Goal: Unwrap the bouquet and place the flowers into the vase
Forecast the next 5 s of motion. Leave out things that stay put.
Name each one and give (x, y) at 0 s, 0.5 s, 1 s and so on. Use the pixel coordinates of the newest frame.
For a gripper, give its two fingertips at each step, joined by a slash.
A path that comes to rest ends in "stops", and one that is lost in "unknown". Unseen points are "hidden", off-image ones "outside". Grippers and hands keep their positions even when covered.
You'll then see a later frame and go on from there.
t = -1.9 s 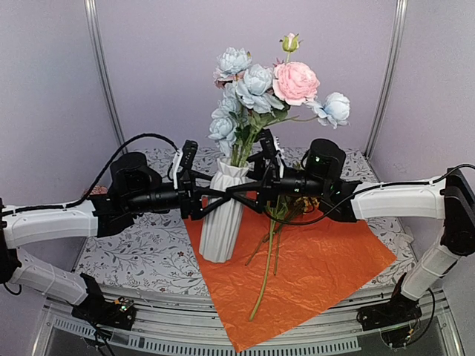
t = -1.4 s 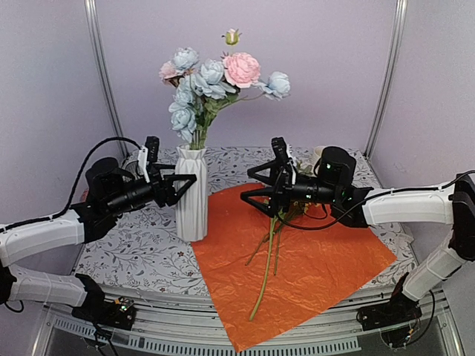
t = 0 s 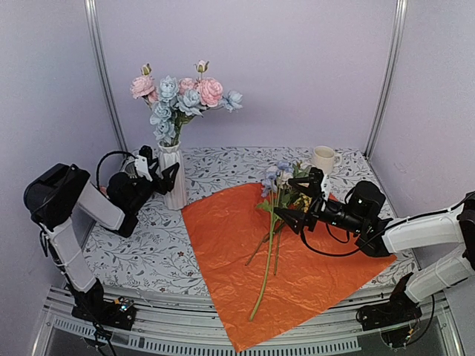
long blue poppy stem: (272, 215) (272, 215) (272, 215) (272, 215) (272, 215) (272, 215) (272, 215) (271, 215) (271, 188) (272, 160) (267, 154)
robot's left gripper: (160, 158)/(176, 164) (158, 166)/(174, 171) (152, 174)/(174, 181) (142, 181)/(163, 185) (145, 192)/(164, 186) (149, 204)/(167, 199) (155, 205)/(171, 202) (171, 215)/(184, 214) (216, 219)/(226, 222) (252, 207)/(258, 215) (262, 204)/(265, 210)
robot's right gripper: (275, 209)/(289, 181) (275, 209)/(290, 182) (275, 209)/(290, 182) (282, 192)/(293, 191) (284, 233)/(296, 236) (277, 238)/(285, 241) (266, 243)/(274, 245) (268, 243)/(269, 244) (269, 226)/(270, 226) (264, 220)/(265, 219) (258, 226)/(259, 225)

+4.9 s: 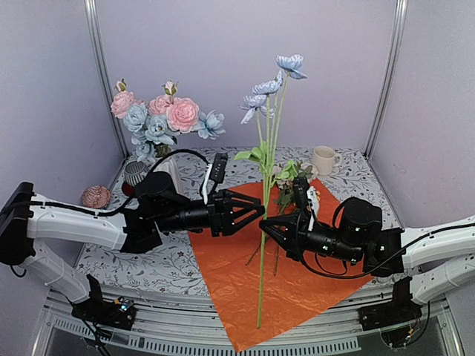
long blue poppy stem: (268, 154) (264, 156) (250, 149) (165, 120) (84, 109) (61, 92) (78, 77) (86, 61) (102, 56) (122, 71) (133, 78)
robot's left gripper: (260, 202)/(264, 209) (266, 206)/(268, 209) (259, 202)/(260, 202) (190, 168)/(191, 168) (102, 139)/(103, 139) (75, 124)/(76, 124) (96, 106)/(97, 106) (100, 76)/(101, 76) (118, 78)/(119, 78) (133, 91)/(133, 92) (142, 98)/(143, 98)
robot's right gripper: (260, 224)/(261, 223) (256, 228)/(257, 227) (257, 227)/(269, 215) (290, 189)/(309, 182) (304, 178)/(324, 177) (300, 186)/(321, 183) (298, 187)/(319, 183) (296, 190)/(317, 185) (294, 190)/(315, 184) stops

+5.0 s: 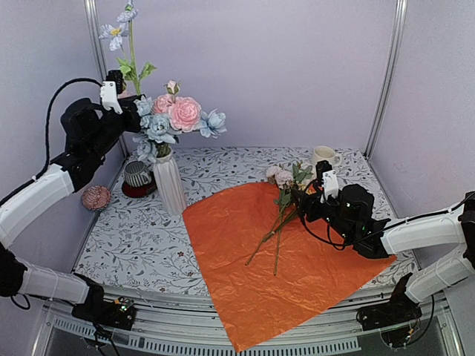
long blue poppy stem: (134, 78) (144, 93) (142, 99) (134, 105) (134, 106) (134, 106) (134, 106) (134, 106) (131, 105) stops
robot's left gripper: (142, 98)/(143, 98) (144, 106)/(151, 107) (132, 102)/(147, 101) (119, 121)/(139, 118) (106, 159)/(128, 154) (139, 207)/(159, 203) (142, 188)/(165, 188) (145, 178)/(164, 179) (143, 181)/(161, 181) (137, 178)/(155, 176) (139, 174)/(157, 172)
robot's right gripper: (292, 190)/(313, 184) (291, 191)/(312, 184) (288, 191)/(310, 184) (287, 192)/(308, 184) (282, 194)/(307, 183) (281, 196)/(306, 185) (280, 198)/(304, 186) stops

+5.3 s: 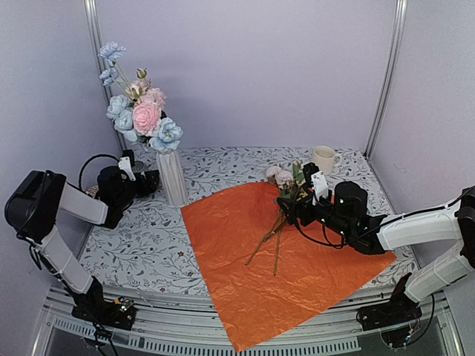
robot's left gripper: (140, 174)/(157, 172) (140, 181)/(157, 178) (148, 184)/(165, 181) (152, 175)/(169, 172) (144, 175)/(161, 170) (138, 175)/(155, 169) (135, 180)/(151, 172) (138, 198)/(154, 190) (152, 211)/(166, 209) (157, 212)/(170, 214) (156, 211)/(169, 213)
robot's right gripper: (278, 199)/(303, 187) (278, 199)/(302, 187) (277, 199)/(301, 186) (277, 199)/(301, 186) (277, 199)/(301, 186) (277, 199)/(301, 186) (279, 198)/(303, 187) (290, 202)/(309, 204) (283, 224)/(296, 230) (285, 219)/(296, 226) (286, 216)/(291, 219)

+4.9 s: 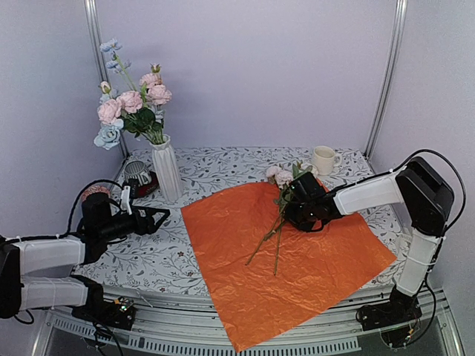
yellow flower bunch: (298, 207) (302, 188) (289, 173) (260, 176) (274, 199) (286, 218) (286, 218) (286, 215) (296, 216) (316, 223) (317, 228)
robot's left gripper: (156, 210)/(170, 212) (162, 211)/(174, 216) (191, 218)/(200, 226) (232, 207)/(238, 215) (234, 211)/(248, 218) (245, 234)/(260, 240) (250, 247)/(262, 251) (250, 249)/(260, 253) (251, 250)/(258, 253) (254, 248)/(262, 251) (250, 243)/(259, 247)
robot's right gripper: (286, 216)/(291, 220) (297, 199)/(298, 199) (285, 194)/(286, 194) (252, 214)/(252, 213) (302, 192)/(305, 192) (305, 217)/(312, 221) (295, 221)/(304, 226) (279, 228)/(287, 231) (294, 215)/(294, 215) (312, 233)/(320, 237) (306, 218)/(318, 223)

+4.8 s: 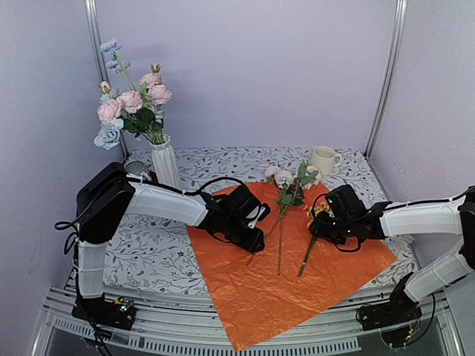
white rose stem: (294, 196) (294, 196) (294, 196) (292, 197) (292, 197) (292, 197) (292, 177) (268, 155) (248, 150) (240, 152) (232, 153)
robot's left gripper: (255, 245)/(263, 248) (235, 218)/(246, 224) (214, 216)/(225, 220) (208, 210)/(219, 214) (208, 209)/(219, 213) (208, 209)/(219, 213) (208, 207)/(219, 212) (228, 201)/(236, 205) (242, 191)/(246, 196) (251, 194)/(253, 196) (247, 191)/(248, 192)
robot's right gripper: (310, 228)/(321, 232) (295, 207)/(306, 212) (284, 205)/(293, 209) (285, 208)/(293, 212) (282, 207)/(288, 210) (283, 207)/(284, 208) (288, 194)/(288, 195) (266, 190)/(266, 190) (250, 203)/(250, 203) (244, 206)/(244, 205) (242, 210)/(246, 203)

